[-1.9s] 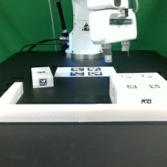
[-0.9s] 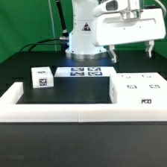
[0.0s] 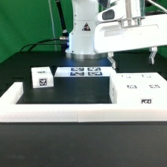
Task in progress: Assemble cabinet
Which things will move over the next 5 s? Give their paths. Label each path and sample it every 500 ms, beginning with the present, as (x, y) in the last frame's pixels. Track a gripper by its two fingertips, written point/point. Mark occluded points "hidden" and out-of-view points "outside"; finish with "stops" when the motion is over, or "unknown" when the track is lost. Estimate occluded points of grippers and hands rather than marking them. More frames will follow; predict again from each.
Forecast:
white cabinet body with doors: (139, 90) (139, 90) (139, 90) (139, 90) (139, 90) (138, 89) (135, 86) (134, 82) (134, 77) (134, 77) (135, 75)
gripper: (119, 69)/(148, 65) (114, 83)/(144, 80) (114, 85)/(143, 83) (118, 89)/(147, 87) (117, 90)/(147, 87) (119, 90)/(134, 89) (127, 90)/(127, 90) (126, 74)/(126, 74) (127, 56)/(127, 56) (128, 55)/(128, 55) (131, 48)/(131, 48)

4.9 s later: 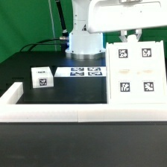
white cabinet body with doors: (135, 75) (135, 75) (136, 77) (137, 79) stops
gripper: (131, 49)/(131, 49) (131, 49)/(131, 49) (135, 43)/(135, 43) (136, 44)/(136, 44) (127, 46)/(145, 44) (77, 53)/(107, 50) (55, 54)/(85, 50) (51, 57)/(81, 53) (25, 67)/(52, 63) (25, 72)/(51, 69) (27, 77)/(53, 73)

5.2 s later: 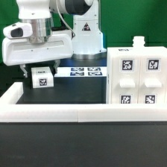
white rectangular cabinet top: (42, 77) (42, 76) (49, 66) (70, 49) (96, 37) (104, 33) (124, 24) (135, 23) (137, 29) (139, 32) (142, 35)
gripper: (28, 77)/(51, 74) (31, 77)/(49, 74) (37, 63)/(56, 61) (60, 43)/(81, 41) (83, 35)/(106, 33) (83, 36)/(106, 33) (110, 19)/(134, 17) (121, 21)/(146, 18) (123, 27)/(149, 24) (128, 27)/(154, 25) (129, 33)/(155, 30)

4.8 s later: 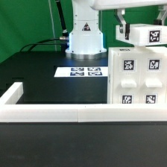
white cabinet body with doors: (139, 79) (139, 79) (139, 79) (136, 79) (139, 79) (145, 79) stops
white rectangular cabinet top: (142, 35) (142, 36) (142, 36) (140, 37) (141, 37) (144, 37) (144, 36) (145, 37) stops
gripper: (129, 31)/(155, 29) (129, 34)/(155, 31) (129, 34)/(155, 31) (127, 34)/(153, 31) (125, 34)/(155, 32) (132, 35)/(159, 32) (135, 34)/(156, 32) (140, 34)/(150, 33) (145, 34)/(143, 34) (149, 33)/(142, 35) (154, 22)/(149, 21)

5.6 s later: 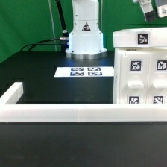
gripper: (151, 21)/(163, 16) (145, 24)/outside (140, 25)/outside (136, 26)/outside (136, 28)/outside (139, 32)/(161, 27) (140, 40)/(160, 35) (139, 40)/(158, 36) (133, 40)/(160, 36) (133, 40)/(162, 37) (135, 41)/(162, 37)

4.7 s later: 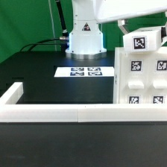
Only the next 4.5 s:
gripper: (134, 41)/(162, 37) (136, 41)/(161, 37) (140, 41)/(155, 38) (147, 40)/(149, 40) (152, 40)/(144, 43) (158, 33)/(147, 36) (159, 27)/(151, 29) (150, 28)/outside (144, 30)/outside (133, 30)/outside

